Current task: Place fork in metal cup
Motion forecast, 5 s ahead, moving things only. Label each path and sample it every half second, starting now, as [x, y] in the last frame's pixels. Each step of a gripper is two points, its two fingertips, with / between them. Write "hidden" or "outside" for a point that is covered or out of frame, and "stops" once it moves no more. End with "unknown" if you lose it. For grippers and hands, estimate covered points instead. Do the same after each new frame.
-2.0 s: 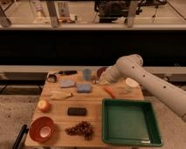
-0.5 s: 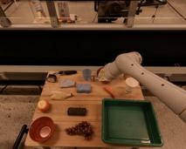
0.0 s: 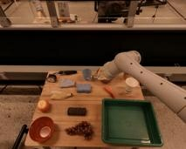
metal fork: [95, 77] [93, 77] [96, 77] [99, 77] [105, 76] [112, 74] [117, 72] [121, 71] [123, 70] [124, 70] [125, 69]
robot's right gripper: [98, 76]/[98, 75] [96, 76]/[96, 75] [97, 76]/[97, 75] [103, 76]/[103, 75] [108, 75]/[108, 74] [114, 72]/[114, 71] [120, 70]/[120, 69] [124, 69]/[124, 68] [125, 68]/[125, 67] [126, 68]/[126, 67] [128, 68]/[128, 67]

